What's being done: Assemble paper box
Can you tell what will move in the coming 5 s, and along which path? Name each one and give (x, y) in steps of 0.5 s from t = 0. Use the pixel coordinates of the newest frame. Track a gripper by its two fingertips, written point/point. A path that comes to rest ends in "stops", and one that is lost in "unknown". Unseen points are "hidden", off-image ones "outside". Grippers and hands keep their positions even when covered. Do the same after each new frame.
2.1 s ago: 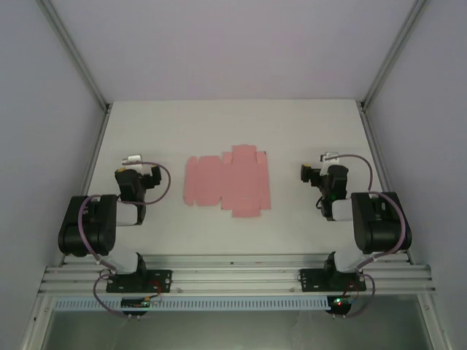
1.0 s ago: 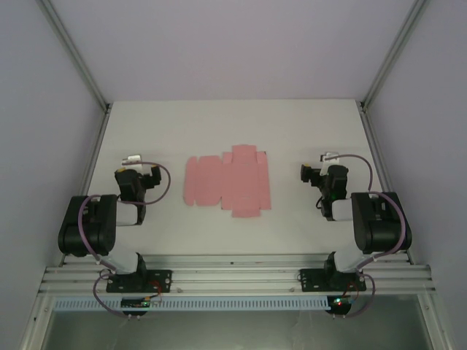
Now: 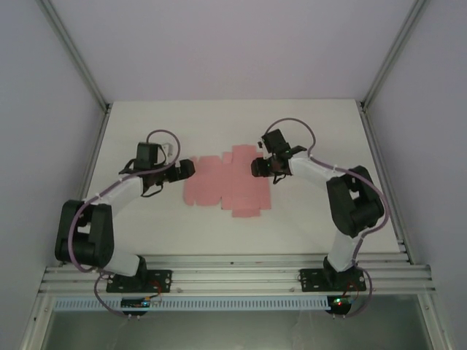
pink paper box: (230, 181) (229, 181) (231, 180) (233, 178) (236, 169) (244, 164) (253, 161) (250, 159) (244, 175) (240, 189) (236, 195)
robot's left gripper: (174, 172)/(194, 166) (184, 179)/(201, 172) (194, 177)/(208, 170) (196, 176)/(201, 174) (197, 164)/(197, 164) (202, 156)/(202, 156) (209, 166)/(209, 166) (204, 154)/(206, 157) (169, 169)/(192, 167) (169, 173)/(192, 169) (181, 165)/(203, 161)
robot's right gripper: (254, 167)/(265, 166) (259, 175)/(267, 176) (260, 175)/(266, 176) (260, 175)/(266, 175) (272, 170)/(285, 172) (282, 171)/(295, 167) (284, 164)/(291, 158) (286, 161)/(286, 161) (274, 176)/(274, 176) (256, 157)/(256, 157) (238, 163)/(238, 163)

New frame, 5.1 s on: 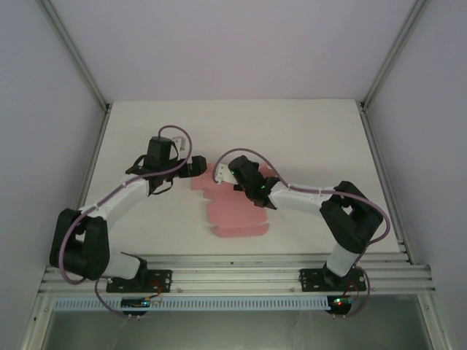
pink paper box: (235, 197) (232, 197) (228, 191) (227, 190) (228, 191) (231, 193) (235, 195) stops
robot's left gripper: (184, 164)/(205, 161) (195, 163)/(216, 164) (199, 152)/(222, 155) (162, 165)/(186, 161) (190, 174)/(210, 174) (199, 171)/(220, 174) (170, 159)/(193, 159) (205, 153)/(207, 154) (205, 160)/(205, 160) (201, 157)/(206, 162) (170, 151)/(191, 151)
robot's right gripper: (238, 164)/(238, 163) (238, 168)/(239, 167) (248, 166)/(248, 166) (252, 168)/(252, 168) (251, 167)/(252, 167) (248, 170)/(248, 170) (250, 166)/(251, 165) (244, 168)/(244, 167) (253, 170)/(254, 166) (257, 168)/(257, 167) (255, 165)/(256, 165)

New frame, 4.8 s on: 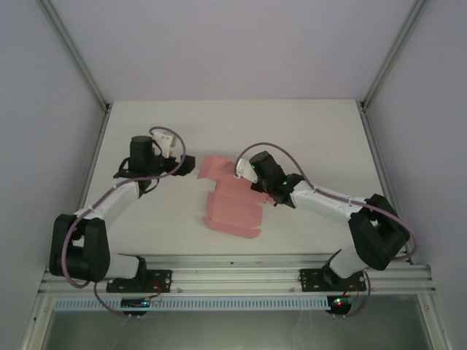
pink paper box: (236, 195) (238, 196) (240, 196) (243, 203) (244, 204) (242, 203) (239, 203) (239, 200) stops
robot's left gripper: (173, 152)/(194, 156) (200, 159)/(214, 163) (208, 172)/(217, 177) (210, 184)/(217, 188) (213, 185)/(220, 190) (219, 181)/(224, 185) (222, 179)/(222, 179) (224, 177)/(224, 177) (226, 177)/(227, 177) (225, 176)/(229, 179) (226, 174)/(227, 174)
robot's right gripper: (256, 167)/(257, 166) (255, 165)/(255, 164) (253, 166)/(253, 165) (250, 173)/(250, 172) (251, 174)/(251, 174) (250, 174)/(251, 174) (249, 180)/(251, 177) (249, 163)/(271, 151) (233, 170)/(249, 162) (230, 176)/(243, 169) (231, 173)/(246, 166)

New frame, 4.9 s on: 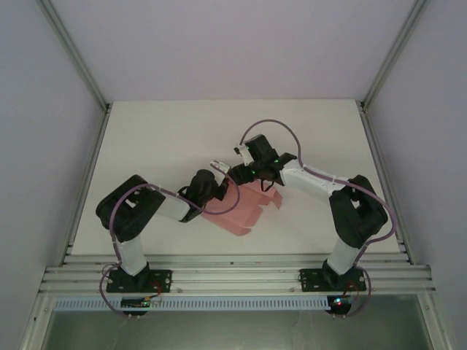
pink paper box: (239, 200) (234, 196) (228, 197) (226, 196) (229, 195) (231, 194) (229, 195) (224, 198) (222, 199) (221, 200) (225, 196)
robot's left gripper: (227, 174)/(228, 174) (218, 169)/(220, 169) (215, 171)/(216, 171) (210, 171)/(212, 172) (212, 166)/(213, 166) (215, 169)/(216, 169) (209, 167)/(210, 167) (210, 172)/(211, 172) (206, 173)/(207, 173) stops
robot's right gripper: (231, 174)/(244, 167) (246, 168)/(271, 160) (256, 181)/(280, 173) (250, 176)/(273, 171) (267, 179)/(290, 178) (257, 177)/(278, 174) (258, 181)/(279, 176) (278, 167)/(298, 166) (242, 184)/(259, 178) (260, 177)/(279, 173) (241, 186)/(254, 175)

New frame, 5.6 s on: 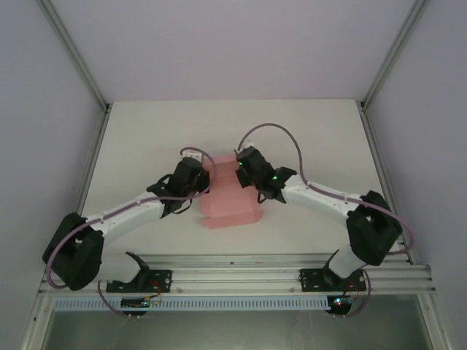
pink paper box: (229, 191) (229, 190) (229, 189) (224, 192) (217, 198) (216, 193) (215, 193) (216, 192) (225, 180) (233, 176) (233, 178)
robot's left gripper: (205, 172)/(206, 172) (207, 171)/(208, 171) (211, 171)/(212, 171) (212, 163)/(213, 163) (232, 170)/(233, 172) (234, 163)/(233, 183) (201, 133)/(225, 149) (148, 178)/(175, 170) (151, 175)/(177, 167) (163, 167)/(189, 162) (183, 159)/(207, 160)
robot's right gripper: (244, 164)/(246, 163) (252, 159)/(253, 159) (246, 165)/(261, 162) (251, 167)/(273, 163) (298, 188)/(322, 196) (299, 191)/(322, 199) (264, 186)/(286, 182) (223, 180)/(232, 171) (239, 178)/(240, 178) (253, 193)/(254, 193) (246, 188)/(257, 188)

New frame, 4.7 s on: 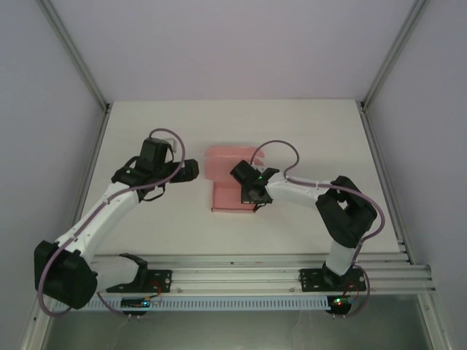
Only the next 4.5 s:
pink paper box: (234, 178) (233, 179) (233, 179) (233, 170) (233, 161) (229, 165) (229, 177) (228, 182) (233, 187) (238, 192)
robot's left gripper: (170, 169)/(195, 165) (191, 150)/(214, 155) (208, 158)/(218, 165) (214, 162)/(215, 162) (214, 145)/(214, 145) (213, 148)/(213, 148) (212, 168)/(212, 168) (212, 170)/(212, 170) (218, 188)/(220, 188) (210, 199)/(229, 206)
robot's right gripper: (251, 193)/(252, 193) (243, 174)/(264, 172) (245, 158)/(258, 149) (254, 159)/(255, 159) (253, 141)/(253, 141) (248, 147)/(248, 147) (247, 160)/(249, 160) (246, 165)/(247, 165) (252, 174)/(254, 174) (258, 189)/(260, 188)

